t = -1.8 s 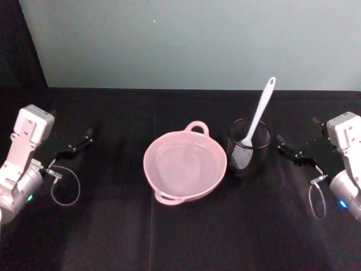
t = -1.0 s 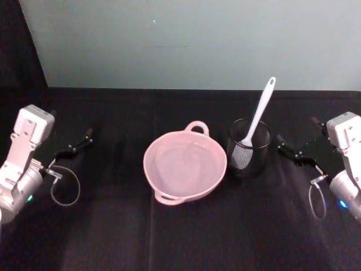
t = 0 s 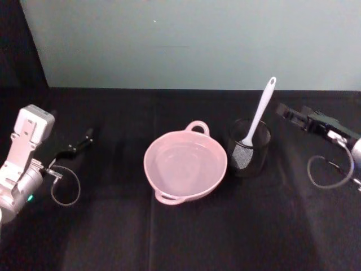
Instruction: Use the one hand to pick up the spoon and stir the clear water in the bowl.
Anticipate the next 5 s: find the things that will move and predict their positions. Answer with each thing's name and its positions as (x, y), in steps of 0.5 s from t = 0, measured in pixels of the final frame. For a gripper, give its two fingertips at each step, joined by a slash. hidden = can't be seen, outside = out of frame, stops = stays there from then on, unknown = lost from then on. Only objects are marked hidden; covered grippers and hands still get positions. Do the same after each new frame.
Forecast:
white silicone spatula spoon: (254, 126) (254, 126) (254, 126) (254, 126) (253, 126) (252, 118) (249, 103) (247, 89) (215, 99) (200, 120) (186, 129)
robot's right gripper: (277, 109)/(300, 110) (257, 96)/(277, 98) (253, 95)/(274, 97) (257, 96)/(270, 97) (264, 97)/(268, 97) (271, 91)/(273, 91) (295, 61)/(298, 60) (265, 49)/(267, 46) (209, 72)/(211, 69) (209, 97)/(211, 94) (181, 123)/(184, 120)

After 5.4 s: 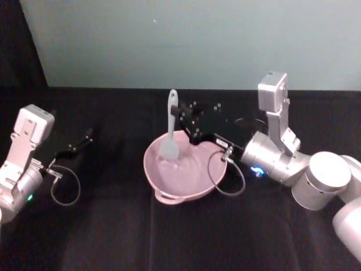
white silicone spatula spoon: (171, 128) (200, 126) (182, 148) (181, 149) (188, 144) (193, 140) (196, 137) (199, 134) (195, 135) (176, 138) (183, 122)
robot's right gripper: (173, 108)/(176, 105) (200, 101)/(204, 98) (182, 131)/(185, 127) (169, 110)/(172, 106) (201, 100)/(205, 97) (189, 119)/(193, 116) (169, 111)/(172, 108) (195, 93)/(199, 90) (198, 112)/(201, 109) (172, 117)/(175, 114) (183, 94)/(186, 91)

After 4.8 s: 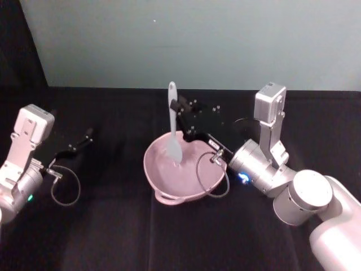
white silicone spatula spoon: (173, 126) (199, 117) (191, 136) (179, 135) (182, 123) (178, 126) (175, 129) (188, 125) (195, 135) (175, 144) (181, 139)
robot's right gripper: (173, 103)/(177, 100) (198, 95)/(201, 93) (193, 116)/(196, 113) (172, 114)/(175, 111) (195, 96)/(199, 93) (191, 119)/(194, 116) (169, 117)/(172, 114) (189, 101)/(193, 99) (200, 110)/(204, 108) (171, 126)/(174, 122) (174, 105)/(177, 102)

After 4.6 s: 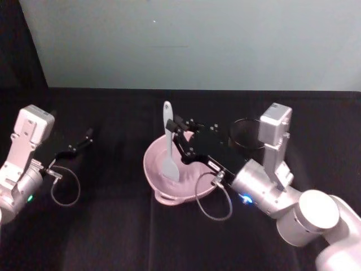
white silicone spatula spoon: (169, 145) (184, 138) (200, 130) (177, 151) (172, 131) (193, 129) (182, 141) (182, 137) (195, 130) (184, 149) (171, 140)
robot's right gripper: (168, 123)/(171, 120) (178, 103)/(182, 101) (199, 111)/(203, 108) (175, 129)/(179, 126) (171, 111)/(175, 108) (200, 104)/(204, 101) (181, 125)/(184, 122) (174, 111)/(178, 108) (202, 107)/(206, 105) (179, 134)/(183, 131) (170, 114)/(174, 111)

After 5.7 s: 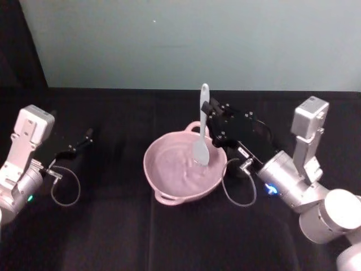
white silicone spatula spoon: (202, 128) (216, 110) (261, 82) (263, 95) (260, 107) (255, 120) (253, 127) stops
robot's right gripper: (204, 105)/(208, 102) (224, 81)/(228, 79) (279, 49)/(283, 48) (282, 64)/(286, 63) (268, 88)/(271, 88) (262, 99)/(265, 98) (261, 99)/(266, 98) (254, 99)/(271, 97) (249, 104)/(273, 98) (261, 110)/(291, 96) (289, 113)/(324, 93)

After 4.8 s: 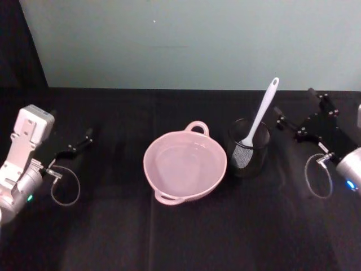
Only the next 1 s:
robot's right gripper: (276, 111)/(309, 92) (306, 121)/(343, 102) (312, 123)/(349, 106)

